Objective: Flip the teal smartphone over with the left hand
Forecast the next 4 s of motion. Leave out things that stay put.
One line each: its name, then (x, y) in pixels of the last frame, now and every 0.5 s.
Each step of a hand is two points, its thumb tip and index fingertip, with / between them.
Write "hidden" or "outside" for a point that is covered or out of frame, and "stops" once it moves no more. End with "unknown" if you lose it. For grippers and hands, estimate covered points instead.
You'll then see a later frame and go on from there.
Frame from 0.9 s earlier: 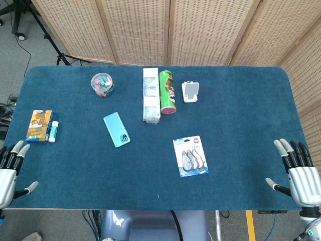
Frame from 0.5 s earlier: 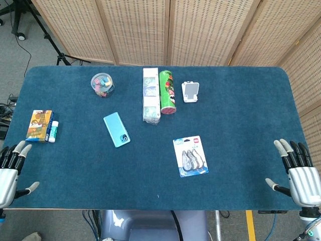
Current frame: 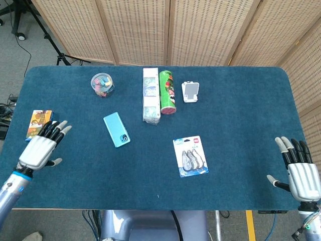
teal smartphone: (117, 130) (117, 130) (117, 130) (117, 130) (113, 130) (102, 130) (101, 130) (112, 130) (115, 130)
left robot hand: (61, 160)/(71, 127) (94, 142)/(115, 120) (108, 142)/(130, 126) (114, 140)/(135, 130) (111, 139)/(128, 134) (103, 139)/(117, 137) (105, 140)/(115, 137) (110, 138)/(128, 127) (103, 136)/(126, 116)
right robot hand: (268, 176)/(276, 139) (276, 170)/(288, 133) (282, 169)/(296, 132) (286, 168)/(301, 132) (284, 169)/(299, 132) (282, 171)/(296, 133) (281, 171)/(295, 134) (281, 172)/(294, 135) (278, 172)/(291, 135)

